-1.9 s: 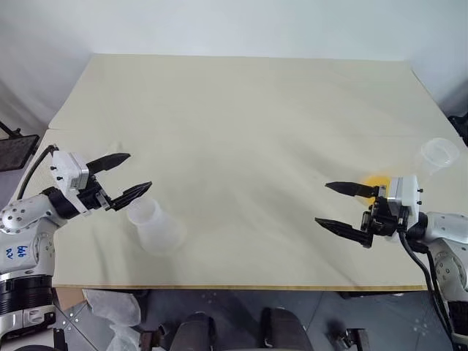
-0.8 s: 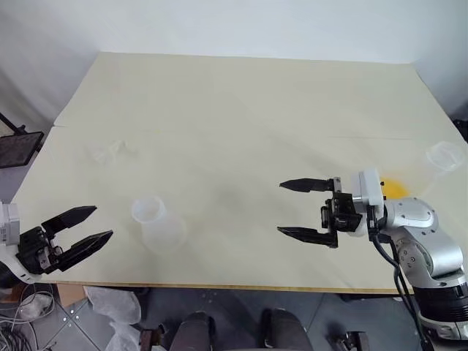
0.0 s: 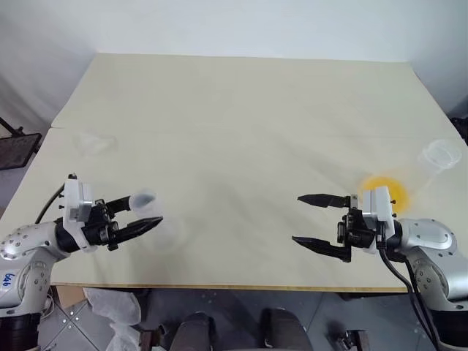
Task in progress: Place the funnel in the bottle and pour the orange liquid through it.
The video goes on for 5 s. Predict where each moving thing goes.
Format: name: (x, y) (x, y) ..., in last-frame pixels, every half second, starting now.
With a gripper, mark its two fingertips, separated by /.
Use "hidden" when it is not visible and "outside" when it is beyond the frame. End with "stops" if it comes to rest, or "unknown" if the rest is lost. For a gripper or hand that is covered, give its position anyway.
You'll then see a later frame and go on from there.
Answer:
translucent conical flask: (157, 222) (214, 181) (244, 183) (273, 184) (269, 185) stops
clear plastic funnel: (95, 141) (105, 133) (103, 136) (101, 138) (97, 139) stops
large clear plastic bottle: (409, 178) (418, 181) (417, 181) (415, 180) (411, 178) stops
left gripper: (154, 197)/(163, 218) (216, 154)/(224, 178) (248, 149)/(255, 177) (280, 144)/(286, 176) (194, 156)/(210, 181) (93, 180)/(124, 188) (55, 177)/(93, 176) (71, 131)/(109, 130) (71, 130)/(107, 128) (77, 132)/(112, 130) (87, 139)/(122, 138)
right gripper: (297, 198)/(292, 237) (330, 205)/(314, 238) (336, 204)/(315, 236) (341, 203)/(316, 234) (310, 187)/(292, 221) (290, 179)/(277, 215) (289, 179)/(276, 214) (294, 180)/(280, 214) (298, 180)/(282, 214) (300, 179)/(282, 212) (300, 178)/(281, 210)

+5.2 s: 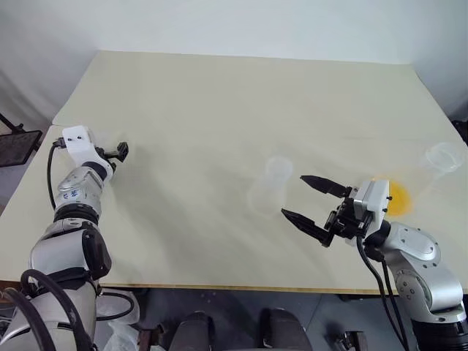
clear plastic funnel: (97, 138) (130, 136) (171, 132) (214, 129) (245, 136) (275, 143) (280, 156) (281, 159) stops
left gripper: (91, 143)/(125, 143) (128, 139)/(149, 139) (171, 134)/(179, 136) (212, 131)/(212, 134) (243, 136)/(242, 140) (273, 142)/(272, 146) (271, 130)/(263, 157) (235, 122)/(235, 160) (197, 154)/(207, 185) (198, 155)/(210, 186) (199, 152)/(213, 184)
right gripper: (300, 177)/(281, 209) (316, 178)/(293, 210) (336, 180)/(308, 210) (350, 186)/(318, 214) (347, 190)/(314, 216) (343, 194)/(309, 219) (350, 191)/(315, 214) (386, 192)/(350, 209) (467, 208)/(435, 210) (458, 187)/(418, 185) (439, 169)/(401, 161)

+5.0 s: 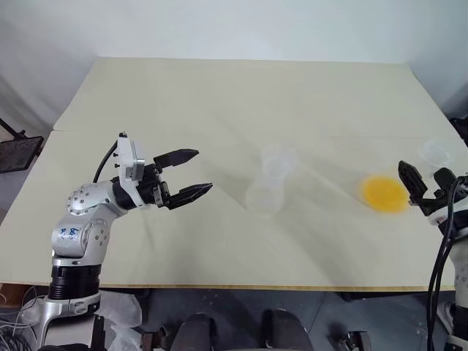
large clear plastic bottle: (408, 178) (409, 178) (404, 175) (348, 137) (333, 126) (333, 122) (333, 113) (330, 110) (329, 107) (330, 103) (331, 98)
left gripper: (199, 152)/(213, 184) (200, 151)/(214, 183) (201, 150)/(216, 184) (200, 148)/(215, 180) (208, 151)/(223, 184) (215, 155)/(229, 188) (218, 155)/(232, 189) (218, 152)/(233, 186) stops
right gripper: (439, 169)/(401, 161) (444, 160)/(403, 148) (441, 161)/(405, 145) (363, 103)/(328, 116) (325, 94)/(305, 123) (305, 107)/(298, 142) (298, 108)/(294, 142) (290, 111)/(290, 143) (288, 110)/(289, 142) (286, 109)/(289, 140) (286, 106)/(289, 138)

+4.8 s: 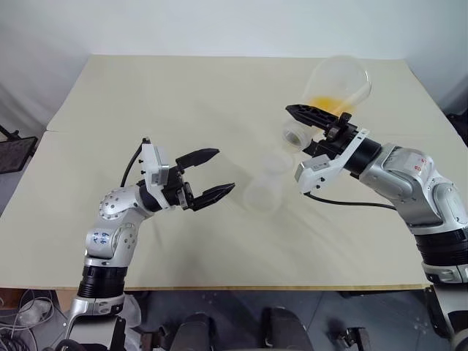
large clear plastic bottle: (331, 99) (332, 96) (332, 94) (333, 92) (333, 89) (333, 86) (334, 83) stops
right gripper: (285, 108)/(289, 139) (286, 105)/(290, 137) (286, 104)/(290, 136) (286, 104)/(290, 136) (285, 101)/(291, 133) (285, 99)/(291, 131) (286, 96)/(292, 129) (285, 95)/(291, 128) (285, 96)/(290, 129) stops

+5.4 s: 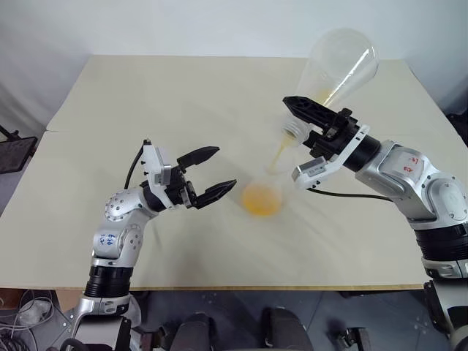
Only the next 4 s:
large clear plastic bottle: (333, 80) (333, 79) (333, 78) (334, 85) (357, 114) (402, 149) (415, 170) (406, 176) (402, 177)
left gripper: (219, 148)/(237, 180) (220, 148)/(237, 179) (220, 148)/(237, 179) (219, 149)/(236, 180) (219, 150)/(236, 181) (219, 150)/(236, 181) (218, 150)/(234, 181) (215, 151)/(231, 182) (211, 152)/(226, 184)
right gripper: (282, 99)/(290, 130) (283, 98)/(291, 130) (283, 97)/(292, 129) (294, 88)/(291, 121) (354, 88)/(324, 112) (432, 122)/(394, 125) (461, 142)/(421, 137) (467, 104)/(444, 104) (458, 73)/(422, 90)

